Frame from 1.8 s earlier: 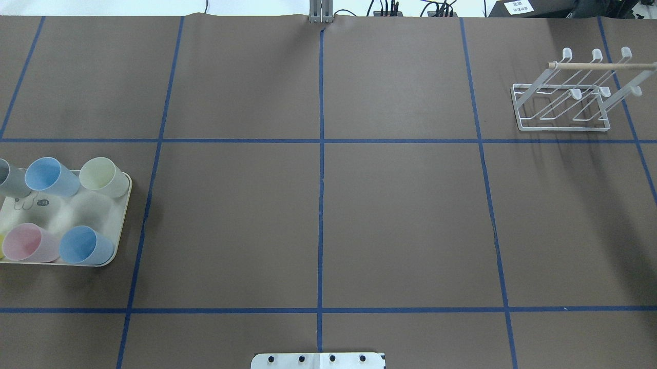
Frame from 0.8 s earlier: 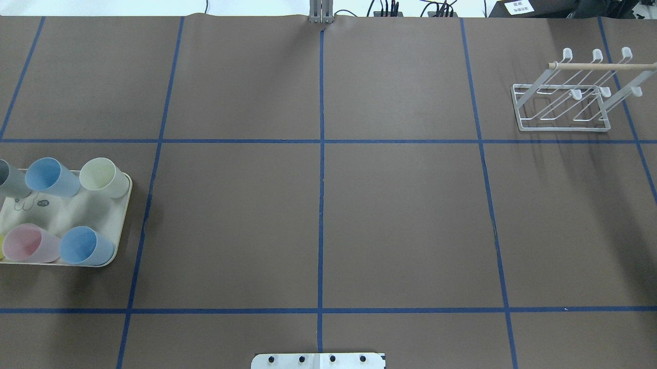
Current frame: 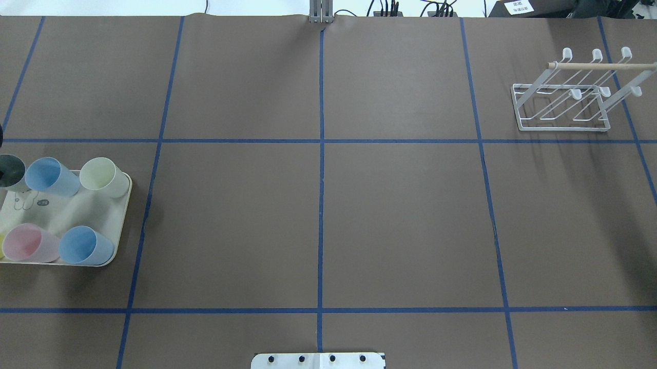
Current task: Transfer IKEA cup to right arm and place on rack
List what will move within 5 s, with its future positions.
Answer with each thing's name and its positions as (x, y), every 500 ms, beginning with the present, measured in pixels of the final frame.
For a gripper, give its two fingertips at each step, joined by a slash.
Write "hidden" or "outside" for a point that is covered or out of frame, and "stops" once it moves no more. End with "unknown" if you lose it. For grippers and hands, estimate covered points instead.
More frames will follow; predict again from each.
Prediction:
grey cup: (11, 173) (8, 163) (1, 126) (40, 94) (128, 94) (187, 103) (246, 113) (305, 122) (318, 136) (331, 151) (342, 163)
robot's left gripper: outside/(1, 178) outside outside (8, 100)/(9, 100) (113, 108)/(114, 107) (213, 113)/(214, 112) (272, 117)/(273, 116) (295, 143)/(295, 142) (314, 167)/(314, 165) (326, 182)/(326, 180) (337, 191)/(336, 189)
robot's right gripper: outside outside outside (641, 136)/outside (577, 76)/(606, 88) (492, 57)/(528, 76) (421, 74)/(446, 102) (416, 96)/(425, 125) (393, 121)/(387, 152) (369, 128)/(361, 160) (355, 138)/(348, 168)

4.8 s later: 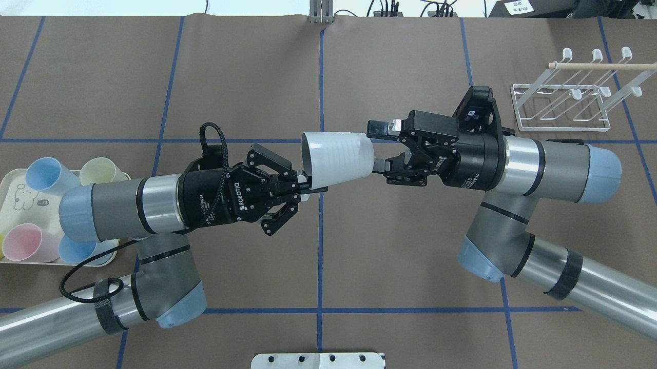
grey cup: (338, 158) (347, 168) (351, 159) (374, 98) (434, 55) (547, 60) (588, 87) (595, 97) (591, 95) (586, 93) (566, 104)
robot's left gripper: (332, 187)/(332, 185) (338, 193)/(338, 191) (327, 188)/(318, 149) (278, 154)/(265, 105) (239, 124)/(248, 88) (163, 91)/(187, 71) (108, 93)/(140, 84) (104, 94)/(137, 85) (105, 93)/(137, 85) (102, 94)/(135, 85) (68, 93)/(104, 86)
robot's right gripper: (360, 134)/(353, 165) (352, 139)/(346, 168) (352, 131)/(347, 155) (378, 66)/(384, 87) (446, 27)/(466, 37) (538, 42)/(567, 40) (575, 79)/(604, 74) (580, 85)/(609, 80) (576, 82)/(605, 76) (572, 80)/(600, 75) (571, 85)/(607, 79)

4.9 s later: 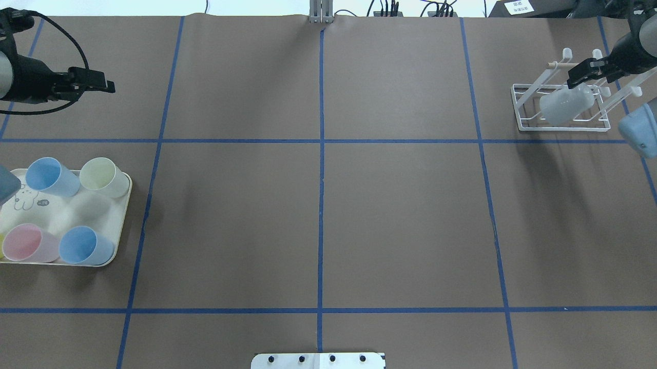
light blue cup: (52, 177) (52, 177) (52, 177) (52, 177) (53, 178) (61, 181) (73, 125) (147, 110) (250, 127) (304, 147) (333, 154)
robot's left gripper: (78, 95)/(112, 88) (31, 102)/(71, 100) outside/(42, 151) (5, 182)/(42, 182) (25, 183)/(44, 183) (45, 182)/(46, 182) (46, 135)/(47, 135) (128, 120)/(129, 120) (236, 140)/(237, 139) (292, 164)/(292, 163) (324, 176)/(324, 175)
robot's right gripper: (572, 85)/(603, 79) (567, 81)/(606, 76) (554, 70)/(593, 67) (538, 76)/(577, 75) (533, 77)/(572, 76) (521, 77)/(560, 78) (450, 104)/(489, 112) (382, 124)/(421, 137) (362, 124)/(388, 147) (380, 122)/(388, 151) (371, 131)/(369, 160)

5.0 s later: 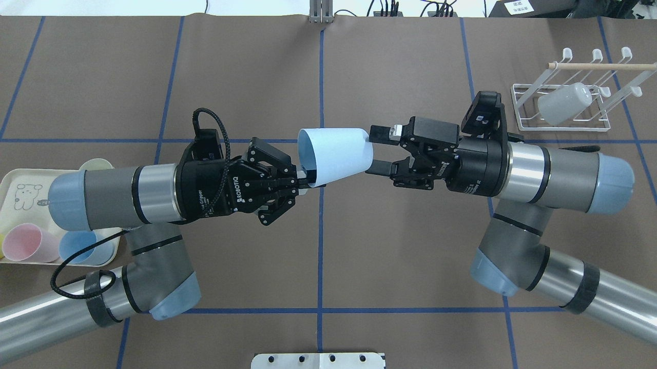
light blue cup: (335, 155) (341, 163) (345, 169) (372, 137) (422, 104) (490, 61) (561, 43) (609, 47) (626, 67) (624, 75) (618, 80)
robot's left gripper: (325, 177)/(325, 176) (335, 189)/(335, 188) (336, 196)/(335, 187) (299, 177)/(289, 130) (244, 140)/(246, 102) (188, 94)/(206, 65) (130, 67)/(161, 48) (76, 63)/(117, 53) (69, 68)/(110, 59) stops
robot's right gripper: (369, 133)/(367, 162) (351, 147)/(346, 176) (347, 151)/(342, 173) (370, 121)/(367, 142) (416, 92)/(424, 104) (482, 51)/(499, 59) (553, 33)/(578, 33) (609, 47)/(641, 36) (615, 67)/(648, 53) (603, 76)/(634, 62) (600, 81)/(630, 66)

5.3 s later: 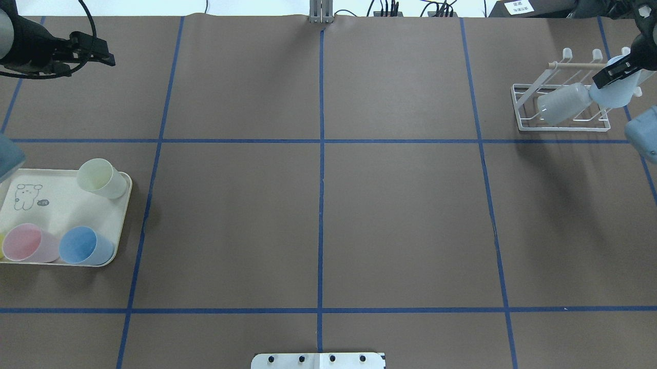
light blue cup: (615, 84) (616, 85) (614, 89) (608, 93) (597, 105) stops
cream cup: (102, 179) (102, 179) (102, 179) (102, 179) (102, 179) (102, 179) (102, 179) (102, 179) (102, 179) (115, 168) (163, 156)
yellow cup: (0, 244) (0, 244) (0, 244) (0, 244) (0, 244) (0, 244) (0, 244) (0, 244) (0, 244) (2, 234) (3, 225)
robot's left gripper: (70, 70)/(111, 61) (71, 71)/(112, 62) (72, 70)/(112, 61) (71, 70)/(112, 61) (67, 70)/(108, 62) (27, 94)/(70, 93) (20, 130)/(61, 129) (54, 159)/(83, 158) (72, 178)/(97, 177) (92, 179)/(95, 179) (134, 142)/(135, 142)
robot's right gripper: (600, 84)/(630, 68) (601, 85)/(631, 70) (597, 90)/(627, 75) (594, 91)/(624, 76) (588, 91)/(628, 71) (576, 85)/(616, 69) (560, 84)/(600, 72) (554, 88)/(593, 77) (553, 89)/(591, 78) (547, 90)/(586, 79) (545, 97)/(584, 92)

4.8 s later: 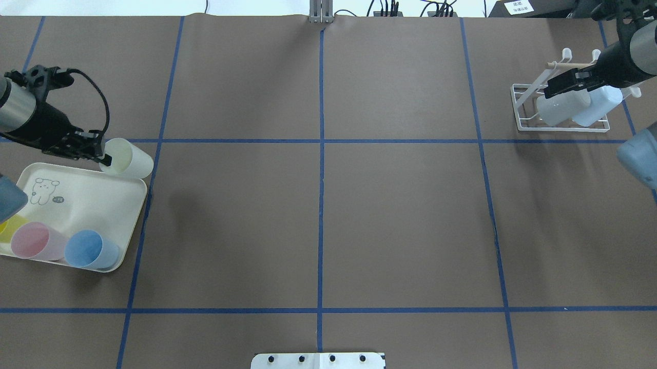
cream cup: (126, 159) (200, 153) (275, 147) (342, 148) (369, 170) (371, 181) (371, 188) (370, 195) (370, 201) (371, 197) (387, 155)
robot's left gripper: (107, 164)/(108, 164) (165, 128)/(166, 127) (256, 134)/(257, 133) (327, 166)/(327, 165) (354, 193)/(355, 192) (347, 200)/(347, 199) (339, 202)/(340, 200) (348, 216)/(348, 214) (354, 221)/(354, 219) (352, 218)/(352, 203) (298, 150)/(291, 102)
robot's right gripper: (547, 93)/(585, 86) (534, 97)/(573, 97) (489, 100)/(522, 112) (469, 94)/(489, 119) (458, 116)/(462, 139) (424, 164)/(415, 186) (393, 181)/(380, 204) (388, 174)/(376, 197) (378, 175)/(369, 193) (378, 173)/(370, 190) (399, 121)/(396, 138)

